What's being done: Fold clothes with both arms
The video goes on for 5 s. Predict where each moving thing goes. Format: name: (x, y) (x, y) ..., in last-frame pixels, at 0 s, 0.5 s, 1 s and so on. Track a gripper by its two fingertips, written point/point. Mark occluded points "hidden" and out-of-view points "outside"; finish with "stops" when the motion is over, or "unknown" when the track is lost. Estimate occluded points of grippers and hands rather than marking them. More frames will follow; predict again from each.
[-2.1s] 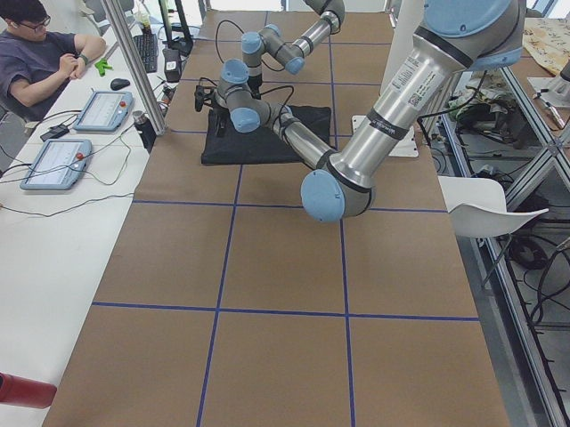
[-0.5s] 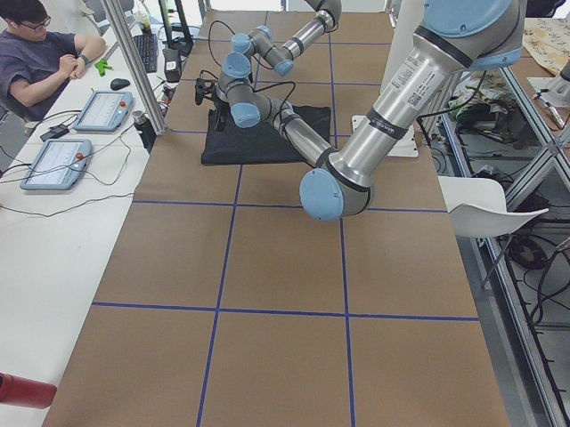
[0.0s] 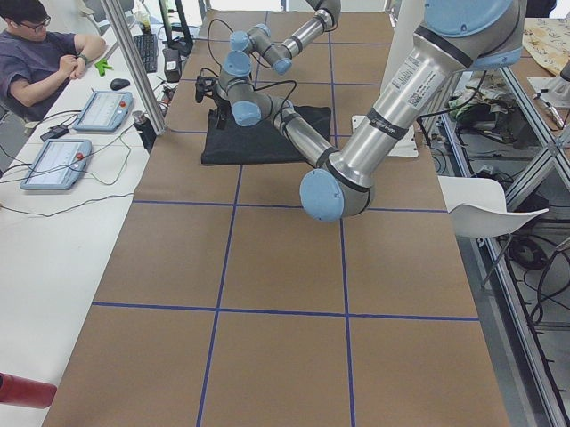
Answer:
robot's left gripper: (217, 127)/(219, 107) (230, 129)/(231, 108) (266, 137)/(264, 116) (301, 143)/(296, 122) (324, 150)/(318, 130) (336, 153)/(330, 135) (337, 156)/(330, 138) (336, 157)/(330, 140) stops
robot's right gripper: (249, 106)/(246, 94) (253, 99)/(251, 89) (271, 85)/(270, 78) (284, 74)/(285, 69) (291, 69)/(292, 64) stops

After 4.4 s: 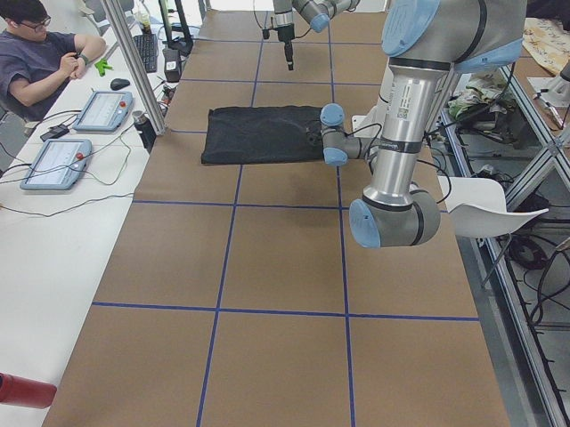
robot's left gripper: (335, 155)/(330, 141) (334, 155)/(329, 142) (333, 156)/(328, 144) (330, 149)/(330, 148) (329, 144)/(329, 143) stops
robot's right gripper: (292, 69)/(292, 65) (292, 70)/(292, 65) (292, 70)/(292, 65) (292, 70)/(292, 65) (298, 81)/(300, 74) (312, 98)/(313, 90) (318, 110)/(318, 99) (321, 114)/(321, 103) (323, 115)/(322, 103) stops

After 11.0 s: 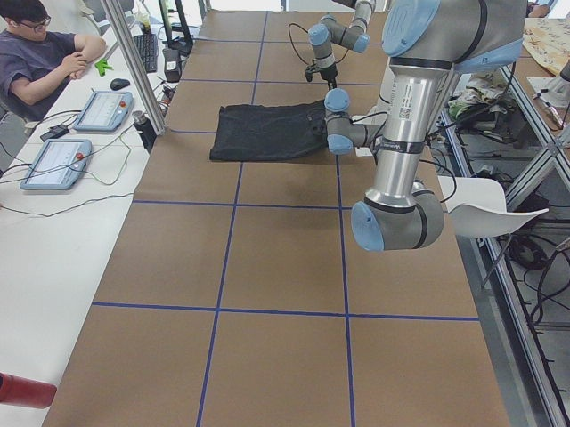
black cloth: (272, 133) (273, 133) (275, 133) (268, 133) (265, 133) (262, 133) (259, 133) (256, 133) (254, 133) (251, 134) (249, 134)
robot's left gripper: (335, 138)/(335, 137) (346, 136)/(345, 135) (340, 127)/(340, 126) (318, 123)/(318, 122) (288, 123)/(287, 122) (265, 129)/(264, 128) (248, 127)/(247, 126) (241, 132)/(240, 131) (236, 140)/(236, 139) (232, 134)/(231, 133) (225, 134)/(225, 132)
robot's right gripper: (337, 99)/(337, 99) (343, 96)/(343, 96) (332, 89)/(332, 89) (314, 78)/(314, 78) (292, 74)/(292, 73) (268, 76)/(268, 76) (257, 77)/(257, 77) (253, 85)/(253, 85) (248, 88)/(249, 88) stops

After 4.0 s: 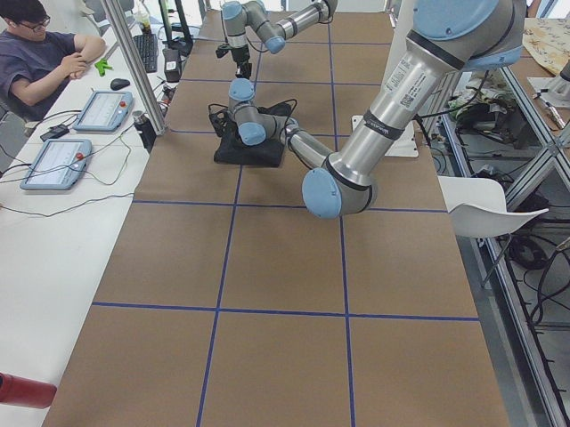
robot's left gripper: (236, 140)/(236, 139) (232, 134)/(231, 133) (225, 134)/(225, 132) (222, 134)/(221, 133) (218, 135)/(213, 125) (212, 136)/(202, 118) (211, 137)/(202, 119) (212, 138)/(203, 120) (213, 142)/(203, 124) stops
robot's right gripper: (249, 88)/(249, 88) (247, 88)/(247, 87) (247, 89)/(247, 89) (245, 91)/(245, 91) (238, 89)/(244, 84) (238, 91)/(246, 83) (249, 103)/(252, 94) (256, 111)/(253, 101) (255, 114)/(251, 105) (256, 119)/(253, 113) (256, 119)/(254, 115)

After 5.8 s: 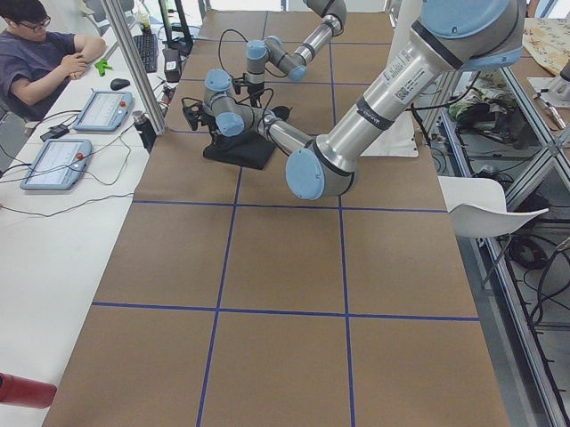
robot's left gripper: (214, 144)/(204, 126) (214, 144)/(204, 126) (213, 144)/(204, 126) (213, 144)/(204, 126) (213, 144)/(204, 126) (213, 143)/(204, 126) (215, 145)/(206, 128) (215, 146)/(206, 129) (212, 149)/(204, 134) (215, 147)/(209, 133) (213, 144)/(210, 138)
robot's right gripper: (256, 118)/(255, 114) (255, 115)/(255, 115) (248, 106)/(248, 106) (240, 98)/(240, 98) (238, 97)/(238, 97) (236, 99)/(236, 96) (233, 96)/(232, 87) (231, 92)/(231, 83) stops

